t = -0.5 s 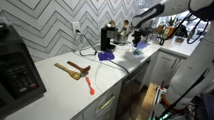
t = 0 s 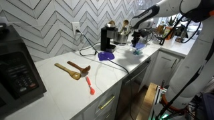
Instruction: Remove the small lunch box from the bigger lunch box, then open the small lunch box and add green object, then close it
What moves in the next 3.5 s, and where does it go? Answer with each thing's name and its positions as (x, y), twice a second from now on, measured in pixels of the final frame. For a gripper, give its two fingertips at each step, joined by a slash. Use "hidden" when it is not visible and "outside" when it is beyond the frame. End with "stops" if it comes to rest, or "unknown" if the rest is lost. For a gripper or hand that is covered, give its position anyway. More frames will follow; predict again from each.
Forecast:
gripper: (134, 47)/(134, 47) (133, 48)/(133, 48) (134, 48)/(134, 48) (134, 47)/(134, 48) (135, 48)/(134, 48) (136, 47)/(134, 48) (137, 42)/(134, 45) (144, 31)/(140, 34)

